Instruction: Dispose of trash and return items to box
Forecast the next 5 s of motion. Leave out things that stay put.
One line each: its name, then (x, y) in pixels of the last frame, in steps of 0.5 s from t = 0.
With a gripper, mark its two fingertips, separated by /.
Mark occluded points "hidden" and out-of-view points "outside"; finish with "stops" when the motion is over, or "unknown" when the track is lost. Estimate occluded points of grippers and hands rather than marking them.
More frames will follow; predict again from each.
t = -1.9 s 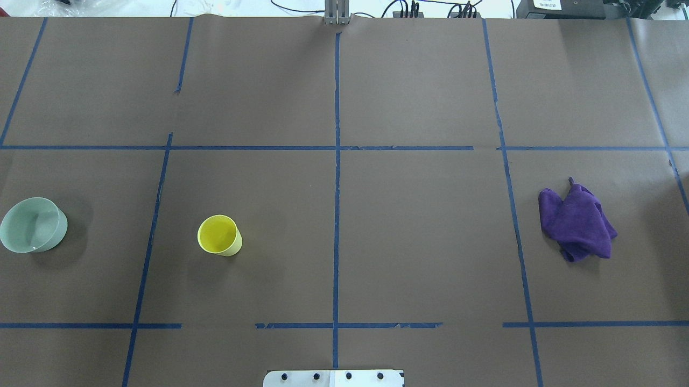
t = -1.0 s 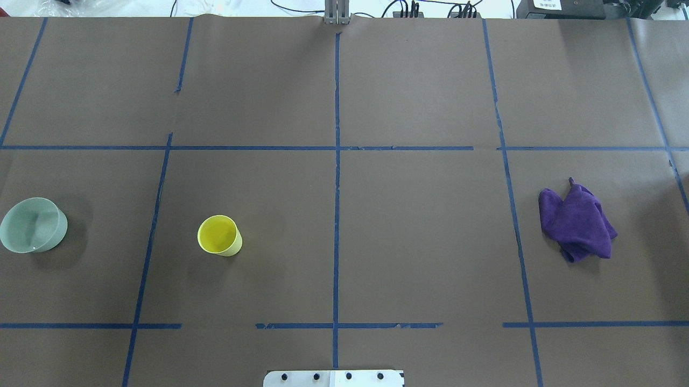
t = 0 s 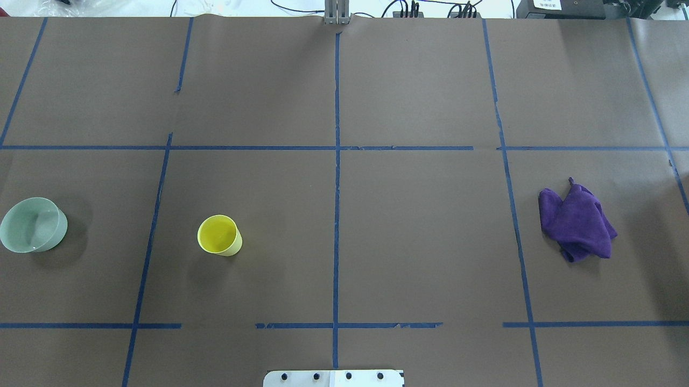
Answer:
yellow cup: (220, 235) (220, 235) (220, 235) (217, 232) (208, 219) (201, 210) hidden hidden hidden hidden hidden
left gripper: outside outside (187, 204)/(185, 197) (212, 219)/(210, 213) (202, 214)/(199, 210) (196, 211)/(192, 209) outside outside outside outside outside

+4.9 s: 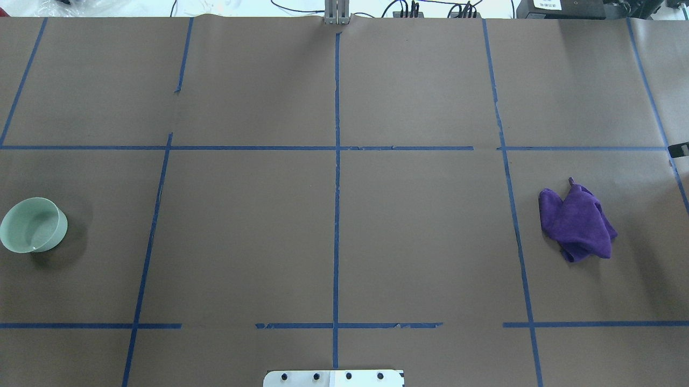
purple cloth: (577, 221) (577, 221) (577, 221) (577, 221) (577, 222) (575, 221) (606, 208) (643, 193) hidden hidden hidden
right gripper: (670, 152)/(684, 151) (670, 152)/(684, 151) (638, 158)/(652, 158) (601, 183)/(611, 186) (578, 213)/(585, 219) (579, 216)/(586, 224) (618, 197)/(626, 205) (662, 177)/(671, 185) outside outside (663, 162)/(677, 161)

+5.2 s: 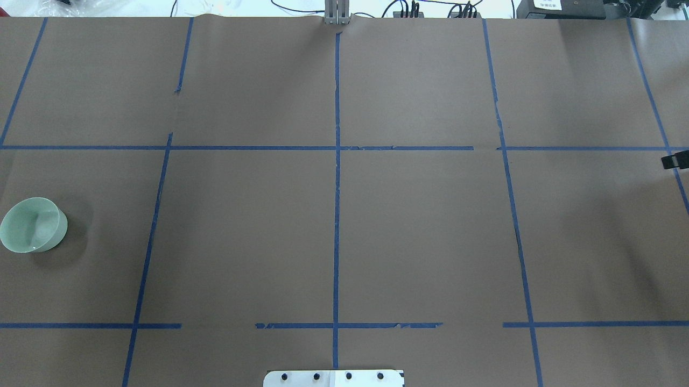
left gripper: outside (20, 199)/(10, 204) (20, 205)/(9, 209) (19, 212)/(8, 215) (18, 216)/(8, 218) outside outside outside outside outside outside
right gripper: (663, 162)/(677, 161) (631, 170)/(645, 170) stops

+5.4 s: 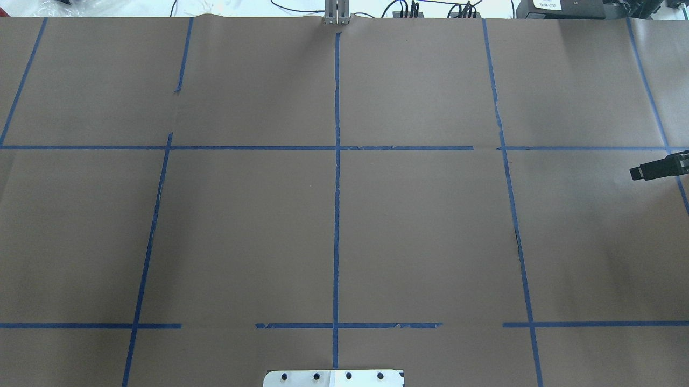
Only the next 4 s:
right gripper: (631, 173)/(645, 173) (650, 172)/(665, 171) outside outside outside outside outside outside outside

